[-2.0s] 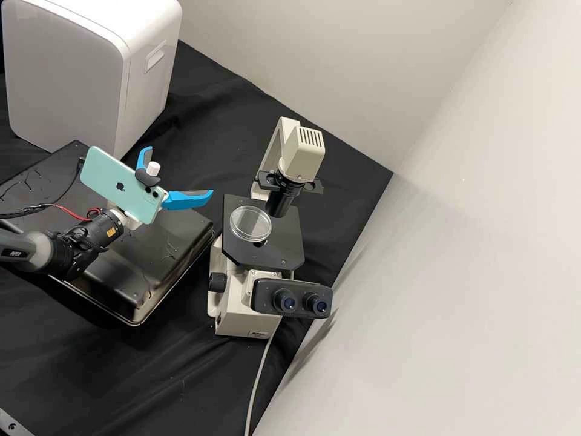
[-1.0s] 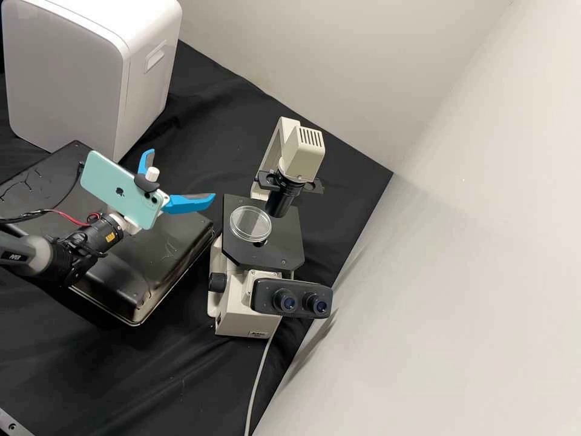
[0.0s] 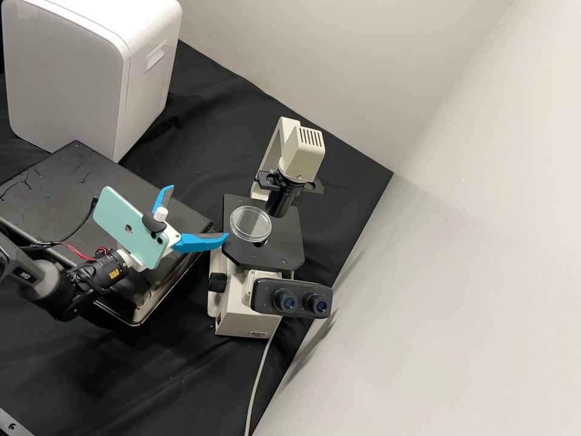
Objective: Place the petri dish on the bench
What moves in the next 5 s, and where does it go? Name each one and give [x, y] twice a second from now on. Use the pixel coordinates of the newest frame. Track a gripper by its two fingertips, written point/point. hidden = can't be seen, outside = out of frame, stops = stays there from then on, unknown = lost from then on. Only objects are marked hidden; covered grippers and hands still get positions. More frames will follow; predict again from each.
blue two-finger gripper: [172, 186]/[229, 233] [187, 191]/[240, 240] [201, 192]/[252, 247] [214, 188]/[264, 243] [212, 186]/[264, 234] [220, 190]/[270, 238] [229, 193]/[278, 243] [237, 196]/[284, 249] [240, 196]/[284, 245] [243, 195]/[284, 241] [245, 195]/[284, 238]

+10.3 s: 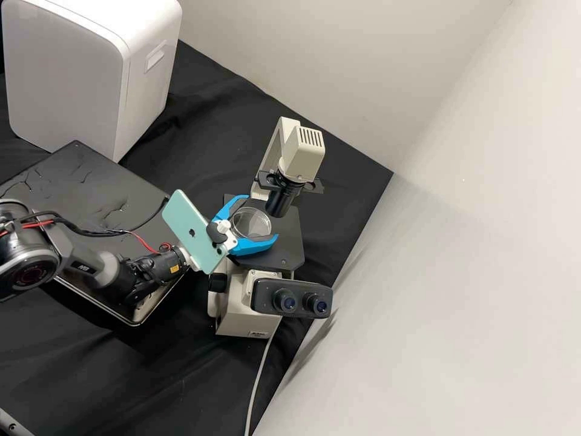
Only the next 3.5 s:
clear petri dish: [251, 224] [231, 229] [213, 226] [184, 204] [164, 198] [156, 204] [156, 214] [158, 217]
blue two-finger gripper: [248, 195]/[278, 234] [228, 199]/[260, 239] [211, 196]/[243, 236] [178, 173]/[216, 211] [156, 167]/[197, 202] [147, 175]/[188, 208] [148, 185]/[187, 217] [150, 189]/[189, 221]

